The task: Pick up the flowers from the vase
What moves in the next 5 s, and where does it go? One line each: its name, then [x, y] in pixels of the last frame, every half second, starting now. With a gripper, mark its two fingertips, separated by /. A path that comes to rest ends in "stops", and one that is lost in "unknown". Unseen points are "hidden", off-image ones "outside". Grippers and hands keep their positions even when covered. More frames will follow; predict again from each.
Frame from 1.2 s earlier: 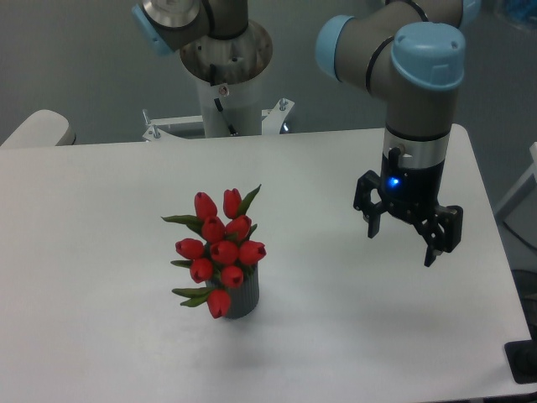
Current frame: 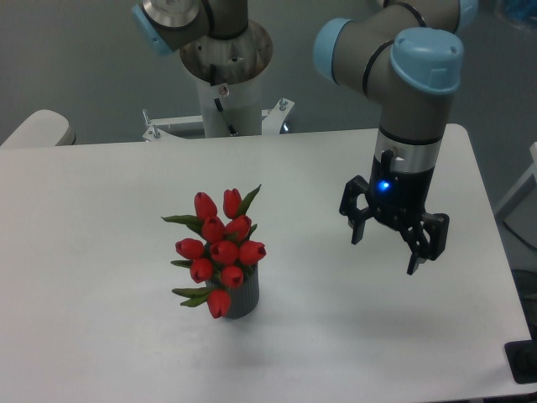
red tulip bouquet: [221, 254] [221, 254] [221, 254] [221, 254] [221, 254] [221, 254] [221, 254] [222, 255] [225, 256] [229, 252] [233, 237]
gripper: [410, 268]/[359, 241] [370, 275]/[320, 246] [333, 250]/[286, 221] [291, 249]/[250, 216] [269, 257]/[230, 223] [265, 265]/[227, 230] [255, 271]/[219, 235] [249, 275]/[218, 242] [239, 270]/[228, 258] [240, 266]/[230, 257] [240, 252]/[229, 242]

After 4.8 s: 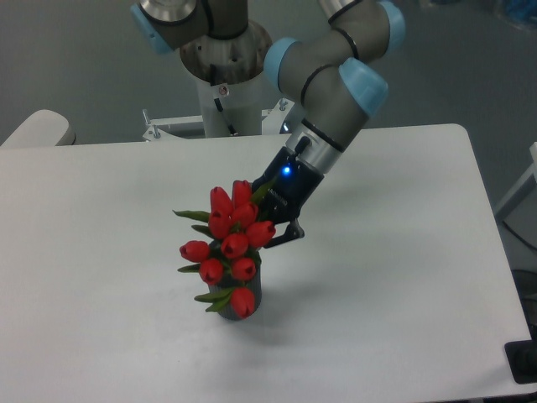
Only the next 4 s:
red tulip bouquet: [231, 247] [236, 224] [243, 202] [250, 180] [318, 171] [445, 204] [490, 256] [501, 264] [508, 262]
gripper: [242, 260]/[232, 251] [241, 242]/[229, 232] [250, 227]/[236, 218] [253, 212]/[237, 202] [309, 197]/[291, 188] [441, 231]/[423, 225] [474, 277]/[457, 270] [486, 284]/[468, 278] [495, 279]/[478, 273]

